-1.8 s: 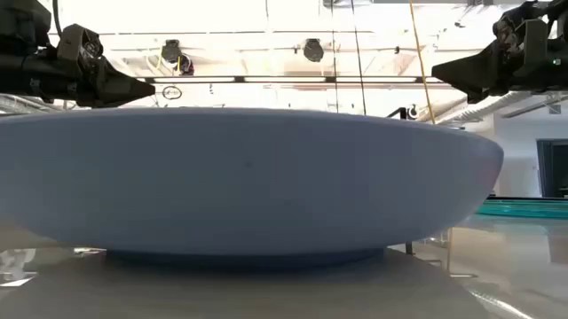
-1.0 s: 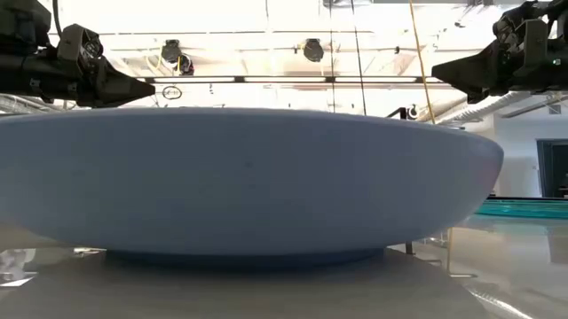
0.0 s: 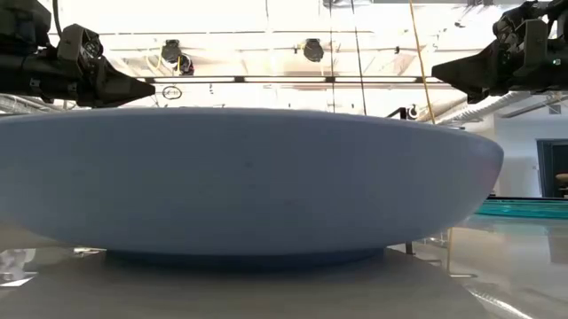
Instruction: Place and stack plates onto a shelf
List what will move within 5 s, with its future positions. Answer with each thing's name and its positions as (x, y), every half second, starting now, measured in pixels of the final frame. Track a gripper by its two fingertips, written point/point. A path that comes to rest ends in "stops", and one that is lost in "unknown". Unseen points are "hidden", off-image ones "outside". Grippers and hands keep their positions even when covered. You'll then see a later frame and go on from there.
robot's right gripper: (432, 92)/(430, 95) (432, 93)/(430, 95) (432, 93)/(430, 95) (432, 92)/(430, 95) (432, 93)/(430, 95) (432, 92)/(430, 95) (434, 63)/(433, 66) (424, 103)/(423, 105) (424, 134)/(424, 134) (426, 137)/(426, 137) (423, 149)/(425, 144)

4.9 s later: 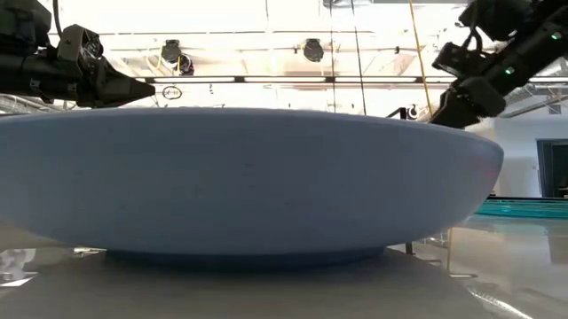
pink plate: hidden hidden hidden hidden (455, 173) (433, 115) (383, 70) hidden hidden hidden hidden
robot's right gripper: (419, 143)/(420, 141) (438, 183)/(443, 175) (441, 209)/(445, 199) (438, 211)/(440, 208) (425, 191)/(425, 191) (406, 105)/(406, 105) (343, 77)/(343, 77) (337, 164)/(337, 164) (328, 168)/(328, 168) (327, 168)/(328, 166) (316, 150)/(318, 149)

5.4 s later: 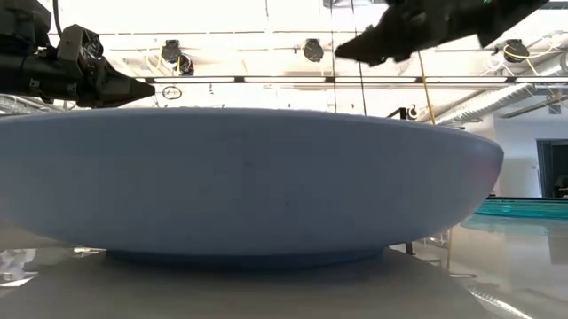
robot's left gripper: (155, 91)/(155, 91) (155, 91)/(155, 91) (156, 89)/(156, 89) (156, 72)/(156, 71) (150, 13)/(150, 13) (182, 83)/(183, 83) (123, 150)/(125, 144) (101, 185)/(106, 187) (80, 211)/(83, 221) (77, 193)/(78, 193) (230, 53)/(230, 53)
robot's right gripper: (337, 57)/(334, 61) (358, 72)/(353, 77) (351, 25)/(347, 31) (339, 41)/(335, 46) (355, 83)/(349, 88) (406, 54)/(395, 61) (414, 42)/(403, 51) (413, 36)/(401, 45) (412, 34)/(401, 44) (412, 33)/(401, 43) (407, 17)/(397, 27)

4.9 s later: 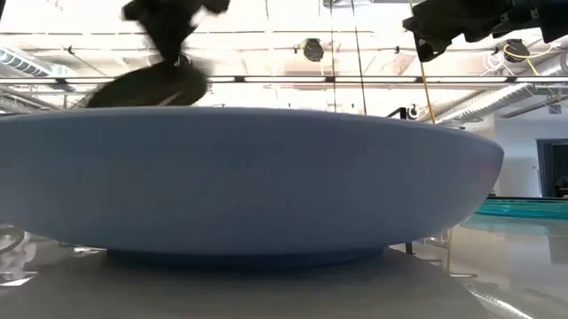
dark brown plate: (146, 93) (308, 59) (327, 126) hidden hidden hidden hidden hidden hidden hidden hidden
robot's left gripper: (183, 78)/(184, 78) (322, 38)/(323, 37) (323, 143)/(324, 143) (331, 143)/(333, 147) (344, 111)/(353, 115) (343, 24)/(355, 23) (281, 35)/(296, 34) (264, 59)/(278, 45) (228, 42)/(236, 26) (205, 40)/(209, 17) (208, 50)/(213, 28)
robot's right gripper: (408, 22)/(398, 33) outside outside outside outside outside/(440, 2) (440, 31)/(426, 43) (395, 86)/(386, 92) (344, 171)/(335, 165) (321, 216)/(311, 205) (303, 215)/(302, 213)

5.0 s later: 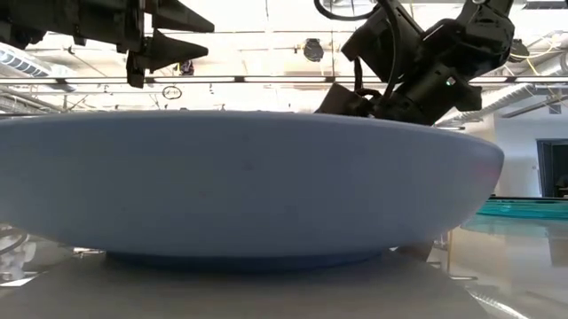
blue plate: (241, 184) (241, 184) (241, 184) (241, 184) (241, 184) (241, 184) (241, 184) (244, 147) (276, 131) (315, 122) (336, 114)
peach plate: hidden (286, 121) (327, 125) hidden hidden hidden hidden hidden hidden hidden hidden
robot's left gripper: (208, 50)/(213, 28) (209, 49)/(214, 27) (209, 49)/(214, 27) (209, 50)/(215, 28) (213, 45)/(215, 19) (236, 85)/(242, 59) (271, 119)/(282, 96) (227, 192)/(237, 173) (226, 192)/(235, 171) (220, 213)/(222, 208) (302, 102)/(303, 101)
robot's right gripper: (303, 215)/(302, 213) (300, 140)/(300, 140) (331, 133)/(331, 133) (337, 150)/(337, 148) (335, 136)/(334, 132) (362, 51)/(357, 53) (427, 5)/(414, 11) (423, 8)/(413, 13) outside/(411, 6) outside/(411, 5) outside

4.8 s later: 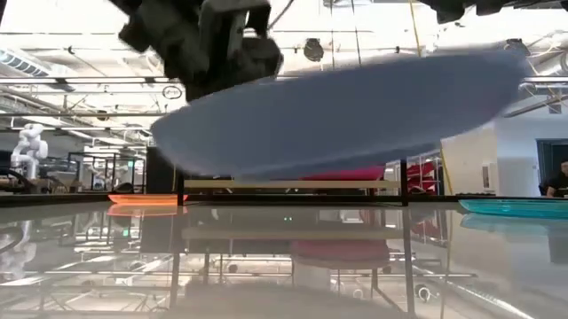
blue plate: (339, 116) (332, 111) (333, 123) (338, 150) (339, 157) stops
robot's left gripper: (273, 147)/(273, 145) (311, 75)/(312, 74) (297, 116)/(299, 115) (300, 134)/(307, 130) (286, 43)/(294, 36) (274, 11)/outside (272, 40)/(281, 28) (271, 38)/(279, 26) (280, 20)/(288, 7) stops
robot's right gripper: outside/(407, 4) outside (415, 13)/(407, 17) (417, 20)/(408, 24) (420, 41)/(411, 44) (434, 83)/(423, 89) (436, 96)/(425, 103) (446, 108)/(436, 115) (482, 141)/(470, 144) (502, 181)/(491, 180) (506, 197)/(497, 195)

